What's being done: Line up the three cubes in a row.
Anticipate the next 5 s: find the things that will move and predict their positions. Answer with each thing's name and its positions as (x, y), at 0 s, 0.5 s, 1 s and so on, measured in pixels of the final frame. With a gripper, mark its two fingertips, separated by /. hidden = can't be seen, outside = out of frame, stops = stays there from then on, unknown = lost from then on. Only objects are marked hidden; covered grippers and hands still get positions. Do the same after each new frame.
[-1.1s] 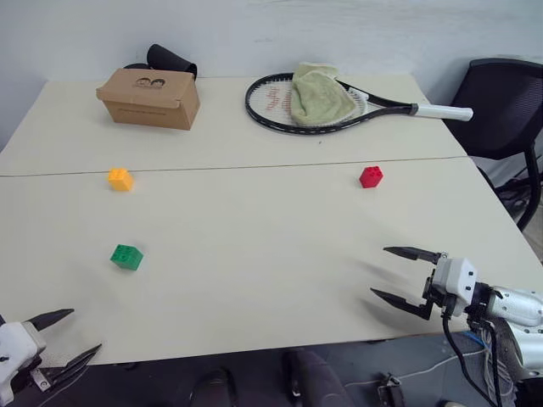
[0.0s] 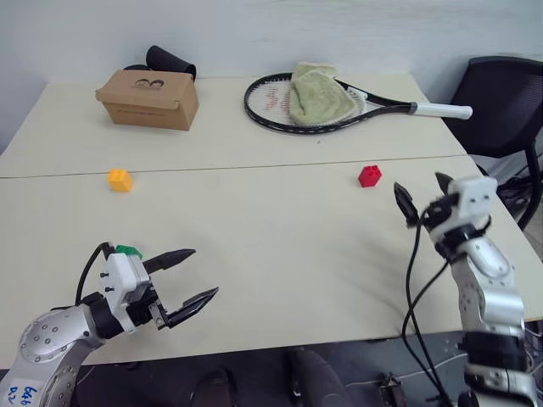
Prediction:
red toy brick: (370, 176) (367, 175) (361, 171) (291, 242) (288, 247) (288, 248) (289, 248) (288, 248) (293, 248) (296, 248) (298, 248)
green toy brick: (126, 257) (121, 259) (116, 262) (120, 260) (120, 261) (121, 259) (121, 259) (120, 259) (142, 253) (214, 243) (240, 249)
yellow toy brick: (120, 180) (115, 181) (109, 183) (112, 183) (111, 183) (114, 181) (115, 181) (113, 181) (121, 178) (126, 176) (129, 174)
left gripper: (196, 250)/(219, 287) (204, 250)/(227, 286) (201, 249)/(226, 285) (188, 261)/(212, 297) (150, 274)/(182, 304) (15, 335)/(66, 337) (53, 259)/(98, 265) (106, 248)/(136, 251) (133, 242)/(153, 248) (218, 230)/(221, 252) (237, 238)/(239, 260)
right gripper: (435, 172)/(395, 181) (379, 167)/(360, 174) (374, 165)/(357, 174) (290, 229)/(292, 248) (295, 209)/(298, 246) (337, 209)/(332, 251) (333, 215)/(332, 262) (327, 228)/(326, 275) (336, 227)/(336, 275) (358, 235)/(356, 283) (354, 232)/(349, 282)

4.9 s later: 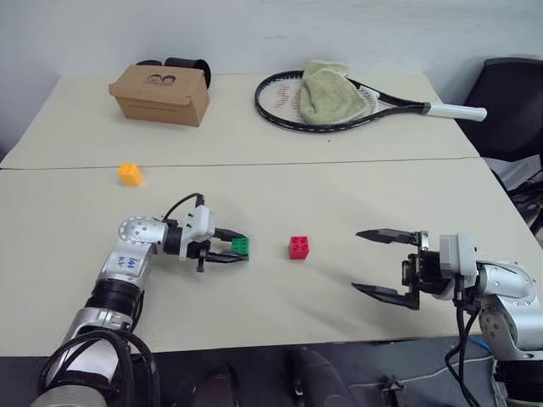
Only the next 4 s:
yellow toy brick: (130, 174) (127, 175) (133, 173) (135, 172) (127, 175) (131, 175) (155, 182) (182, 249) (194, 252)
left gripper: (246, 237)/(246, 258) (201, 238)/(209, 269) (94, 251)/(126, 270) (36, 236)/(78, 230) (103, 159)/(135, 159) (118, 167)/(141, 168) (148, 171)/(166, 183) (187, 237)/(190, 258) (198, 239)/(199, 269)
right gripper: (356, 234)/(351, 284) (348, 226)/(342, 274) (339, 211)/(329, 258) (330, 203)/(318, 248) (328, 209)/(315, 252) (336, 209)/(319, 250) (344, 215)/(329, 259) (352, 224)/(344, 270) (348, 218)/(339, 266)

